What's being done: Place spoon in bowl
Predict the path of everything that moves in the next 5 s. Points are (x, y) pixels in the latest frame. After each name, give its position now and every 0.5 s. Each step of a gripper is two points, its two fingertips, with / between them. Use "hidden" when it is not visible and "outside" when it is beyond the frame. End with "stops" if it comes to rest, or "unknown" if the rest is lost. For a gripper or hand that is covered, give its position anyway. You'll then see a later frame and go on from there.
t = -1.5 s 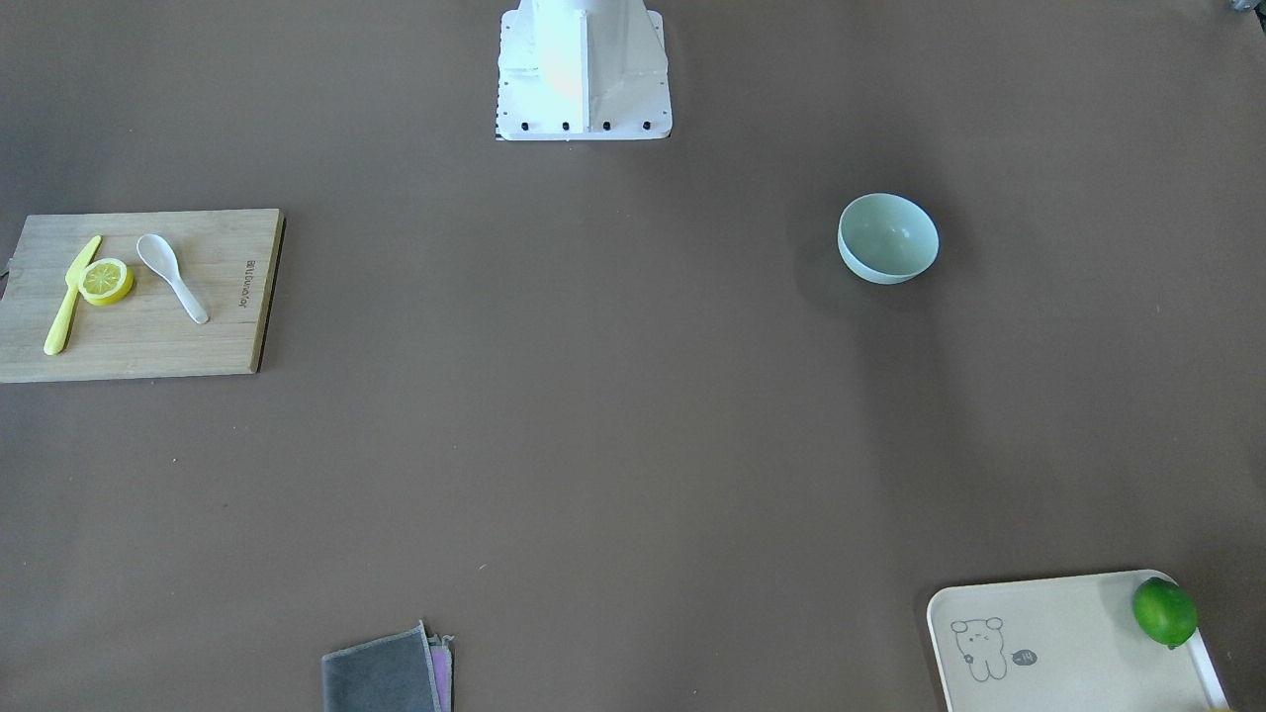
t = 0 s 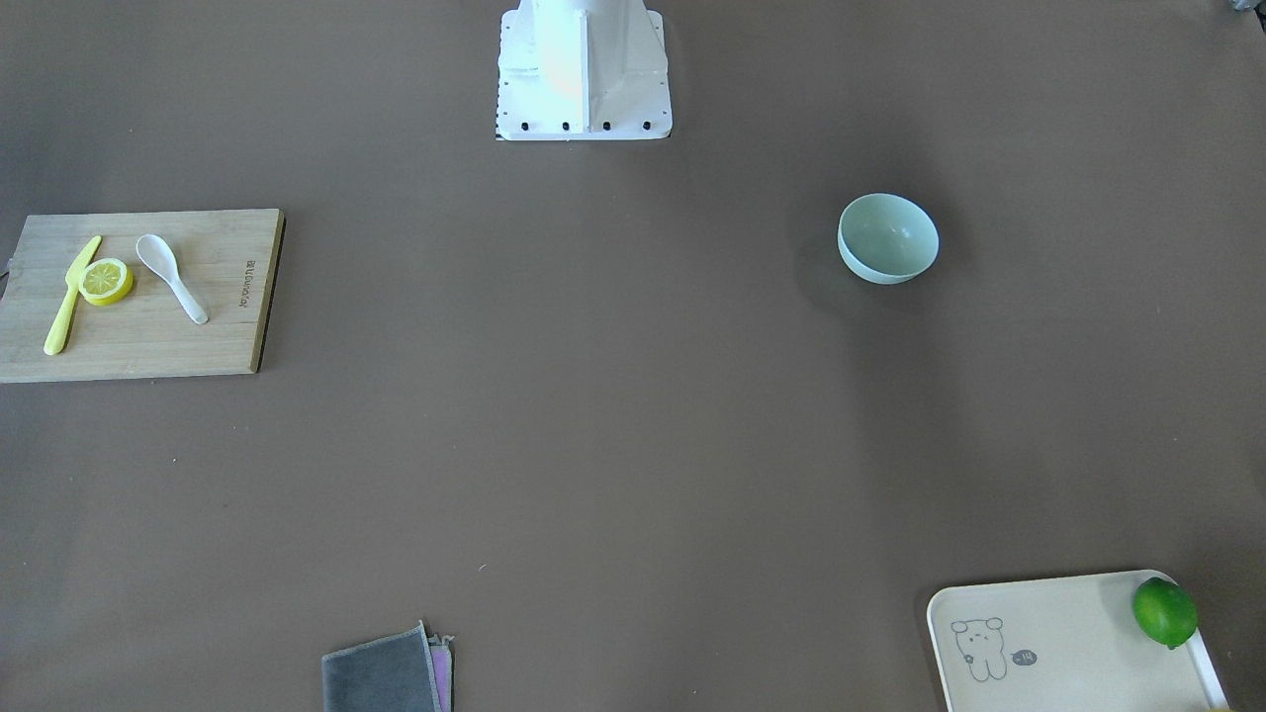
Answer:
robot's left gripper: outside outside outside outside outside outside (1181, 284)/(1118, 262) (1027, 271)/(973, 246) (962, 252)/(912, 225) (938, 247)/(889, 222) (930, 251)/(884, 229)

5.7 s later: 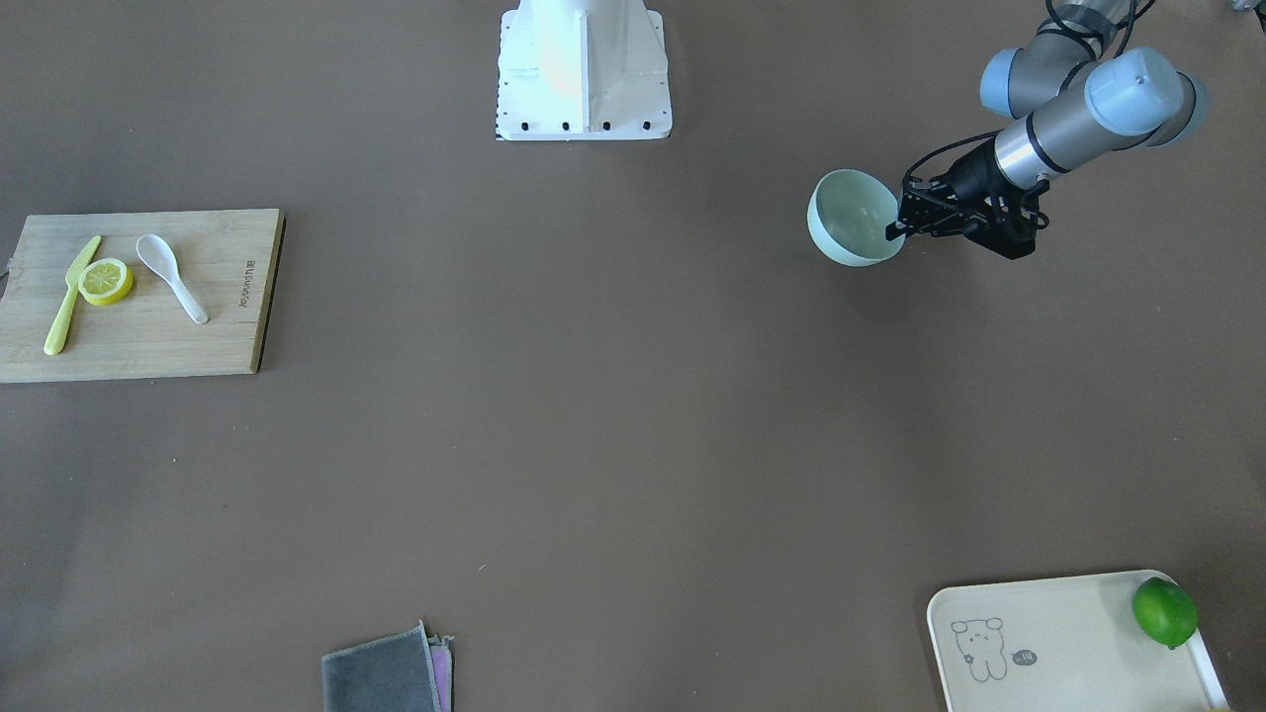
pale green bowl: (857, 218) (760, 246) (664, 274) (621, 329) (605, 363) stops
robot's left gripper: (882, 241)/(879, 240) (782, 258)/(780, 257) (679, 304)/(676, 303) (646, 368)/(643, 368) (654, 376)/(651, 376) (650, 372)/(646, 372) (680, 370)/(626, 368) (738, 361)/(662, 346) (802, 369)/(727, 344) (821, 375)/(746, 349) (822, 375)/(747, 349)
robot's right gripper: outside (1, 281)/outside (38, 279)/outside (53, 277)/outside (56, 279)/outside (62, 280)/outside (75, 282)/outside (120, 282)/(44, 311) (177, 277)/(106, 312) (199, 292)/(134, 329) (203, 297)/(140, 332)

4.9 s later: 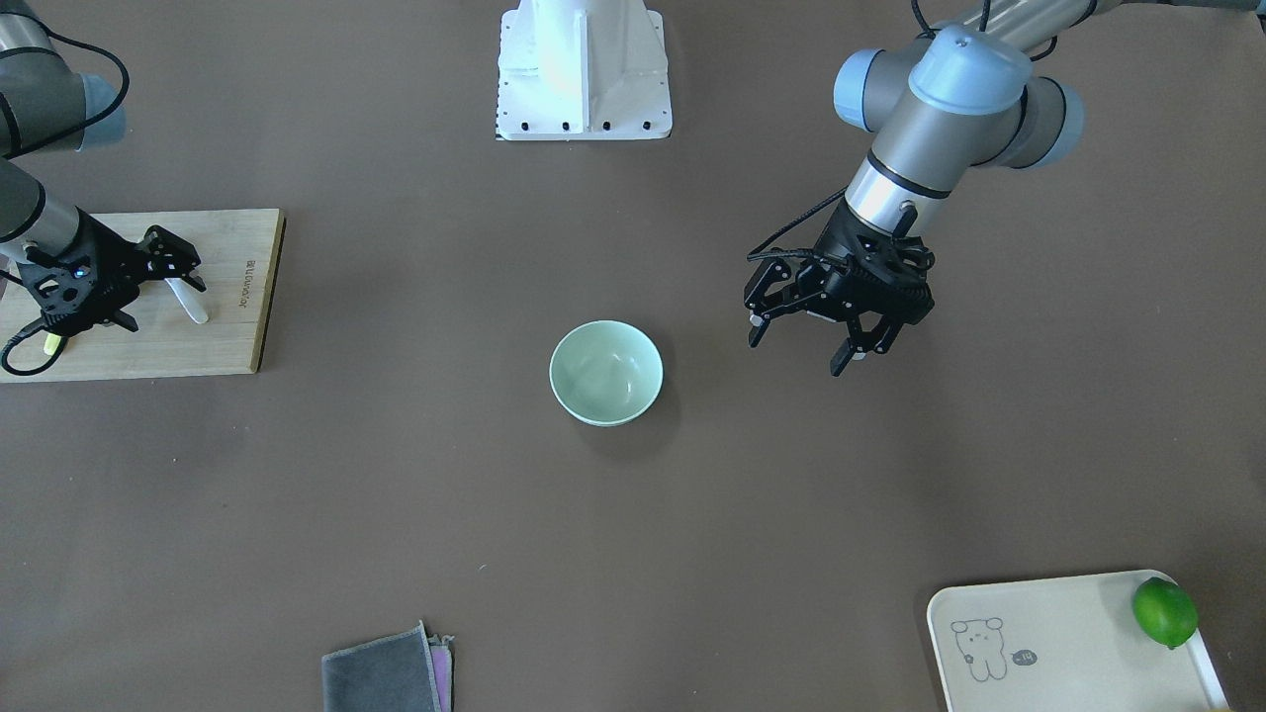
white spoon: (170, 275) (170, 275) (170, 275) (170, 275) (172, 276) (175, 271) (217, 278) (361, 324) (504, 371) (552, 386) (579, 393)
robot's left gripper: (823, 375)/(747, 350) (821, 375)/(746, 350) (821, 375)/(747, 350) (821, 376)/(747, 351) (822, 377)/(748, 352) (823, 378)/(749, 353) (887, 399)/(808, 375) (1010, 414)/(926, 393) (1081, 418)/(992, 400) (1090, 423)/(1002, 407) (1090, 434)/(1003, 418)
robot's right gripper: (202, 297)/(139, 334) (211, 291)/(147, 323) (216, 280)/(151, 310) (208, 288)/(161, 310) (194, 299)/(183, 305) (194, 290)/(182, 296) (266, 297)/(252, 302) (403, 343)/(388, 345) (506, 404)/(491, 404) (578, 421)/(563, 421) (599, 433)/(585, 433)

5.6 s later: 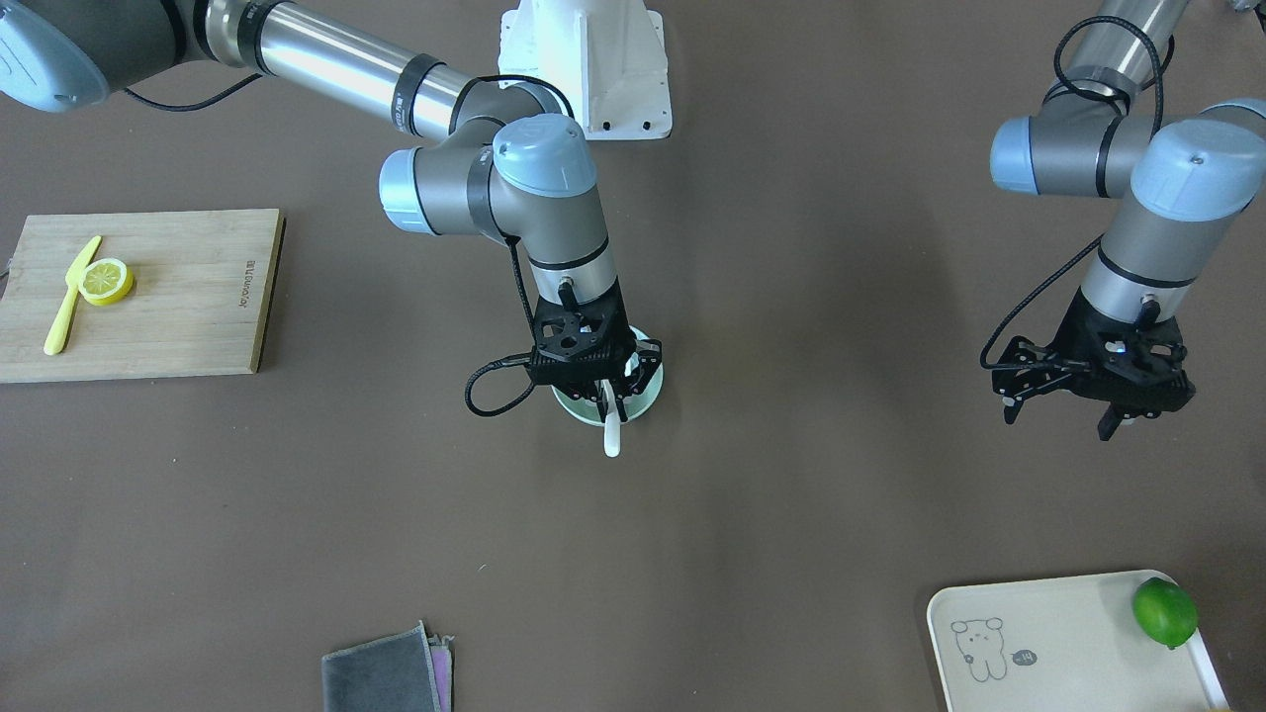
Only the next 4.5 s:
robot's left gripper: (1092, 437)/(1005, 421) (1091, 438)/(1005, 423) (1089, 440)/(1001, 425) (1168, 437)/(1076, 424) outside/(1250, 381) outside outside outside outside outside
robot's right gripper: (620, 436)/(606, 437) (627, 425)/(612, 426) (638, 430)/(566, 436) (463, 450)/(372, 459) (110, 434)/(16, 446) outside outside outside outside outside

